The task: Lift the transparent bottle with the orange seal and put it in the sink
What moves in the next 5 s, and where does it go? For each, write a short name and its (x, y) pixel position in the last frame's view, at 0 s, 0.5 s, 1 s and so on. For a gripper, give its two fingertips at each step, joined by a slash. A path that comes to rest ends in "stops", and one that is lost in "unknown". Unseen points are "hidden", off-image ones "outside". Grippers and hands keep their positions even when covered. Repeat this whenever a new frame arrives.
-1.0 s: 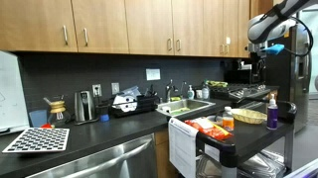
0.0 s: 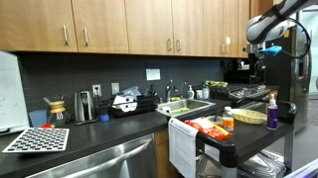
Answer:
transparent bottle with orange label: (228, 120) (228, 120) (228, 120) (228, 120) (228, 120) (228, 120) (230, 120) (233, 118) (240, 114) (255, 109) (267, 104)
gripper: (259, 76)/(254, 81) (244, 83)/(240, 87) (236, 93)/(230, 96) (233, 99)/(226, 101) (232, 105)/(225, 107) (231, 108)/(224, 111) (230, 110)/(226, 111) (233, 109)/(230, 110) (239, 104)/(235, 106) (255, 100)/(253, 102) (267, 94)/(265, 95)

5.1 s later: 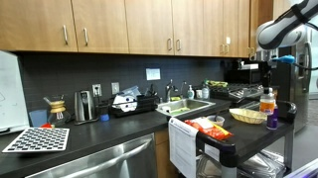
transparent bottle with orange label: (267, 102) (268, 94) (274, 89) (279, 86) (279, 89) (277, 92) (252, 82) (215, 84) (197, 98) (195, 102) (193, 107)
purple pump bottle: (272, 114) (273, 114) (279, 115) stops
gripper: (267, 93)/(266, 94) (268, 85)/(267, 86) (275, 80)/(274, 81) (279, 77)/(277, 78) (279, 80)/(277, 81) (277, 84)/(275, 85) (252, 72)/(250, 73) (214, 62)/(213, 64) (188, 51)/(186, 56) (175, 61)/(172, 65) (174, 67)/(168, 70)

